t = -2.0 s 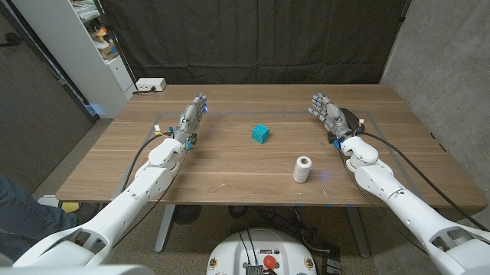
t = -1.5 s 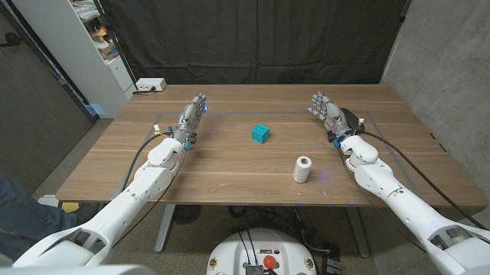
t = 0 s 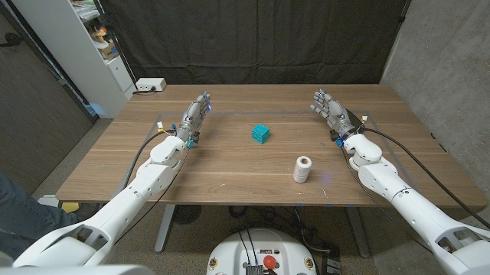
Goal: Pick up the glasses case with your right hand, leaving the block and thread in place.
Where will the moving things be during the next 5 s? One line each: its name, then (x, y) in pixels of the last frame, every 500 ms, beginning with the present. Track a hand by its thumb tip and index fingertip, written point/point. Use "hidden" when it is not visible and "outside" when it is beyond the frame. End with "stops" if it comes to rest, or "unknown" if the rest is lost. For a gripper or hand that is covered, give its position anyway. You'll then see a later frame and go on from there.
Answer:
right robot hand: (326, 95)/(321, 89) (328, 94)/(322, 88) (328, 92)/(323, 86) (328, 90)/(322, 86) (328, 89)/(323, 84) (330, 89)/(325, 83) (333, 89)/(328, 83) (333, 89)/(330, 83) (333, 88)/(332, 82) stops

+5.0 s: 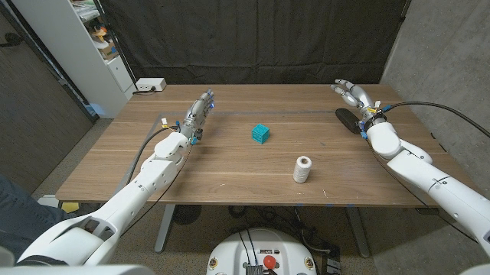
right robot hand: (332, 86)/(335, 80) (330, 88)/(336, 80) (330, 90)/(337, 80) (331, 92)/(339, 81) (331, 94)/(341, 81) (332, 96)/(343, 82) (333, 99)/(344, 83) (332, 101)/(346, 85) (333, 104)/(347, 89) (334, 107)/(348, 93) (334, 110)/(348, 97)

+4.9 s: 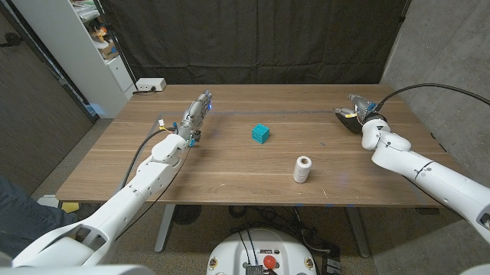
right robot hand: (335, 110)/(348, 96) (334, 112)/(347, 99) (334, 114)/(347, 102) (334, 116)/(349, 105) (335, 118)/(351, 108) (336, 120)/(352, 110) (337, 121)/(354, 112) (338, 121)/(354, 112) stops

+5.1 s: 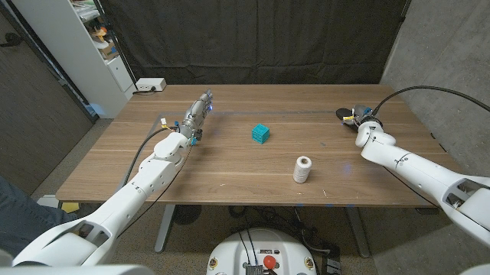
black glasses case: (351, 121) (350, 121) (348, 120) (350, 117) (351, 115) (353, 112) (354, 107) (354, 104) (355, 99) (357, 95) (359, 90)
right robot hand: (341, 122)/(355, 111) (340, 123)/(354, 111) (338, 121)/(353, 110) (340, 119)/(354, 107) (341, 117)/(356, 105) (343, 114)/(358, 102) (345, 109)/(359, 97) (345, 106)/(359, 94) (346, 102)/(360, 89) (347, 96)/(361, 85) (349, 92)/(363, 80)

